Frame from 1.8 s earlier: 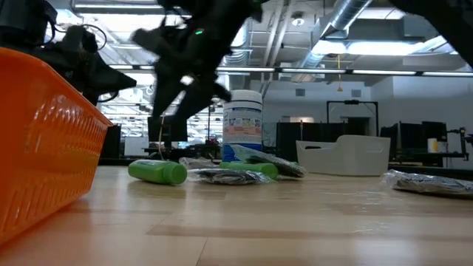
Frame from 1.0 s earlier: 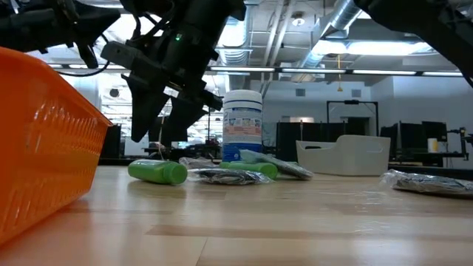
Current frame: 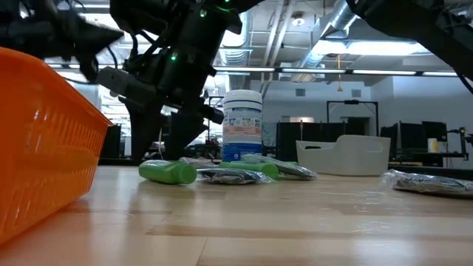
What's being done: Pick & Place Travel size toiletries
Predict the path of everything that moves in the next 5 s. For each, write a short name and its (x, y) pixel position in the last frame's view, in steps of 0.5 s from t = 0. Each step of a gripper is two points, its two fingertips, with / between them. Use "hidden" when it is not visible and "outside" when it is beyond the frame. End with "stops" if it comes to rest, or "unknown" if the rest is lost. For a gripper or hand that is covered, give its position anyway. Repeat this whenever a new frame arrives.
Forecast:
green bottle with white label: (168, 172) (174, 172) (175, 172) (181, 162) (215, 117) (248, 81) (277, 81) (298, 96) (317, 114) (335, 131) (346, 141)
robot's left gripper: (123, 36)/(123, 36) (125, 55)/(125, 55) (112, 48)/(112, 48) (110, 46)/(110, 46) (110, 44)/(110, 44) (110, 43)/(110, 42) stops
robot's right gripper: (134, 160)/(163, 161) (144, 174)/(173, 173) (151, 182)/(178, 181) (150, 179)/(167, 179) (149, 112)/(164, 116) (237, 88)/(247, 87) (271, 86)/(278, 84) (292, 106)/(299, 103) (323, 139)/(330, 134) (329, 133)/(337, 129) (337, 136)/(346, 136)

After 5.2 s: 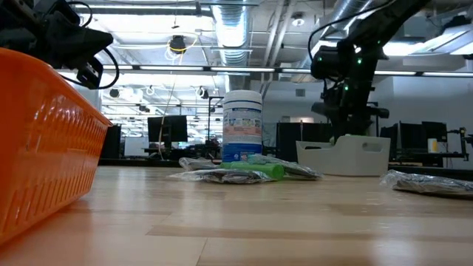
robot's left gripper: (111, 38)/(111, 38) (111, 38)/(111, 38) (111, 38)/(111, 38) (111, 38)/(111, 38) (111, 38)/(111, 38) (115, 46)/(115, 46) (118, 59)/(118, 59) outside outside outside (112, 26)/(112, 26)
robot's right gripper: (337, 146)/(346, 146) (341, 163)/(351, 162) (339, 163)/(353, 161) (288, 96)/(302, 100) (240, 59)/(253, 69) (220, 121)/(230, 121) (221, 140)/(226, 136) (226, 146)/(230, 141) stops

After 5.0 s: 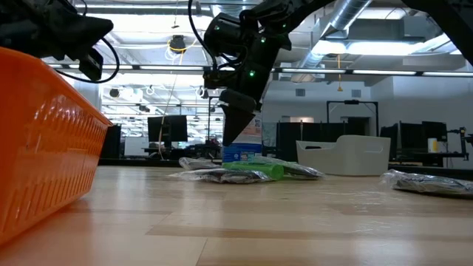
slim green bottle: hidden hidden hidden hidden (248, 167) (245, 161) (241, 151) (273, 109) (323, 102) (347, 146) hidden
dark item in clear plastic wrap: (286, 168) (287, 168) (288, 168) (288, 168) (294, 169) (304, 171) (316, 173) stops
robot's left gripper: (112, 26)/(112, 26) (118, 55)/(118, 54) stops
robot's right gripper: (223, 145)/(228, 141) (228, 155)/(232, 150) (239, 159)/(240, 154) (241, 159)/(240, 156) (242, 160)/(241, 155) (247, 181)/(246, 175) (242, 172)/(242, 170) (263, 116)/(264, 117) (308, 103)/(315, 102) (339, 151)/(347, 147) (339, 164)/(349, 159)

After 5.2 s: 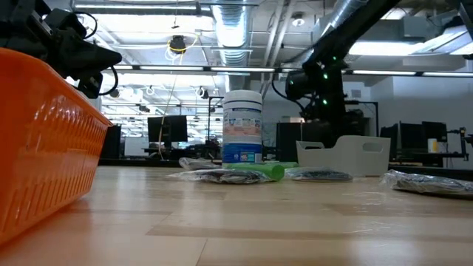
slim green bottle: (278, 167) (278, 167) (278, 167) (278, 167) (277, 159) (276, 139) (288, 117) (319, 95) (328, 136) hidden hidden
robot's right gripper: (331, 158)/(343, 153) (277, 114)/(286, 112) (257, 124)/(265, 124) (267, 172)/(274, 169) (269, 176)/(274, 175) (259, 159)/(263, 159) (277, 105)/(281, 107) (309, 97)/(316, 97) (320, 140)/(328, 138) (323, 162)/(332, 159) (311, 144)/(322, 140)

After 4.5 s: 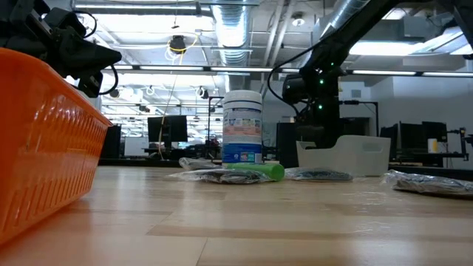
green bottle with oval cap: (255, 171) (255, 171) (255, 171) (255, 171) (256, 171) (258, 172) (263, 172) (268, 172) (266, 173) (270, 173) (274, 174)
dark item in clear plastic wrap: (224, 177) (224, 177) (224, 177) (224, 177) (224, 177) (220, 176) (217, 176) (217, 176) (211, 176) stops
robot's right gripper: (323, 162)/(332, 159) (311, 144)/(322, 140) (246, 80)/(258, 85) (212, 112)/(226, 115) (225, 165)/(239, 162) (224, 165)/(239, 163) (232, 179)/(247, 177) (235, 178)/(240, 177) (233, 153)/(235, 153) (245, 154)/(266, 154) (245, 179)/(266, 180)

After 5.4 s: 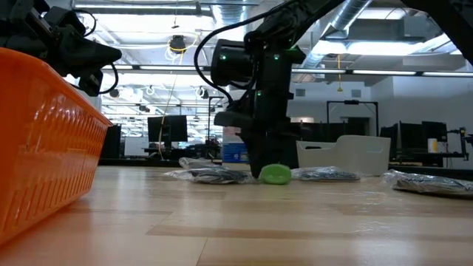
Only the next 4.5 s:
green bottle with oval cap: (275, 174) (275, 174) (275, 174) (273, 173) (268, 172) (267, 168) (277, 150) (306, 105) (335, 97) (348, 127)
dark item in clear plastic wrap: (211, 176) (211, 176) (211, 176) (207, 176) (199, 176) stops
robot's right gripper: (253, 181)/(263, 181) (246, 135)/(261, 137) (255, 134)/(287, 134) (250, 173)/(284, 169) (245, 185)/(279, 182) (248, 186)/(268, 183) (251, 162)/(268, 161) (300, 105)/(313, 101) (319, 98)/(330, 94) (337, 141)/(349, 136)

